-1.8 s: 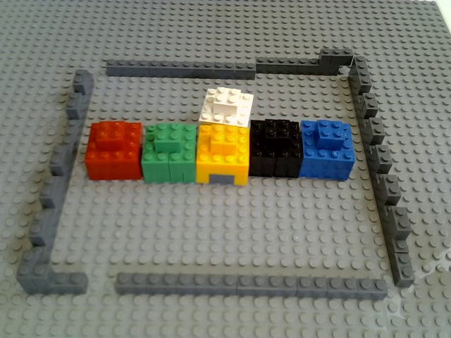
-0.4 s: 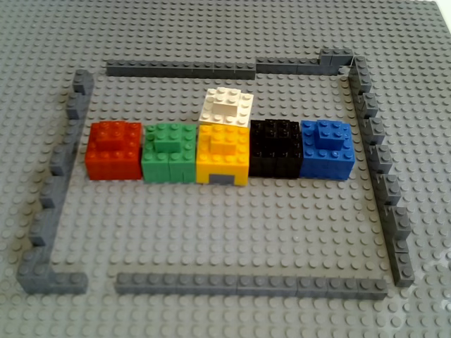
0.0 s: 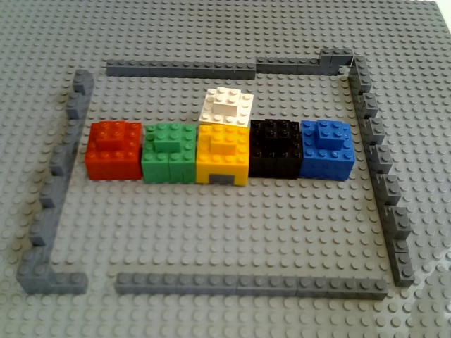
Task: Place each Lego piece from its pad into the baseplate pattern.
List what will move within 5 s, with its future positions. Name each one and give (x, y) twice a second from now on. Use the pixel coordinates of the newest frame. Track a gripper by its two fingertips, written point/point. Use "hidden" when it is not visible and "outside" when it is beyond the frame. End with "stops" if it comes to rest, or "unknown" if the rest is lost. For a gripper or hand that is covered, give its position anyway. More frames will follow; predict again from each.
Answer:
yellow Lego block: hidden hidden hidden hidden hidden hidden (393, 289) (339, 244) (277, 207) (235, 195) (225, 191)
right white gripper: outside outside outside outside outside outside (388, 285)/(420, 259) (328, 236)/(366, 219) (262, 196)/(302, 187) (219, 182)/(256, 179) (209, 178)/(245, 176)

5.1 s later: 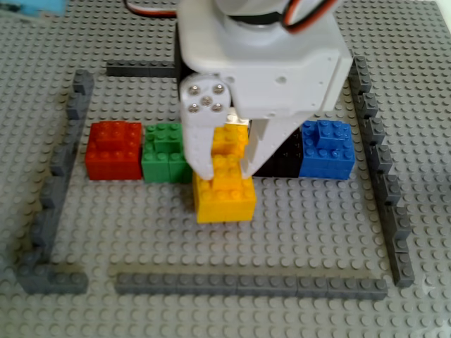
yellow Lego block: (224, 190) (228, 204) (228, 200) (228, 196) stops
white Lego block: hidden hidden hidden (14, 106) (24, 70) (57, 43) (80, 16) (116, 4) (158, 22) (194, 43) (212, 59)
left blue gripper: outside outside outside (0, 80)/(11, 76) (0, 41)/(23, 38) (26, 14)/(66, 12) outside outside outside (177, 20)/(209, 19) (195, 38)/(226, 38)
right white gripper: (209, 177)/(245, 175) (211, 187)/(248, 183) (209, 181)/(249, 178) (208, 175)/(250, 173) (183, 154)/(247, 146) outside outside outside outside outside outside

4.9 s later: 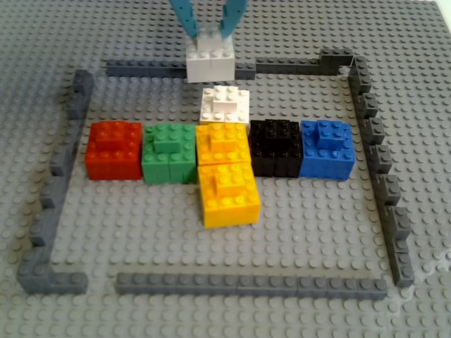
white Lego block: (210, 56) (218, 69) (221, 73) (222, 73) (228, 76) stops
left blue gripper: (194, 35)/(224, 35) (202, 49)/(232, 49) (206, 54)/(236, 55) (206, 55)/(236, 56) (212, 60)/(242, 61) (213, 60)/(242, 61) (214, 60)/(260, 62) (211, 65)/(284, 67) (199, 62)/(275, 64) (175, 50)/(260, 52) (121, 138)/(245, 36)

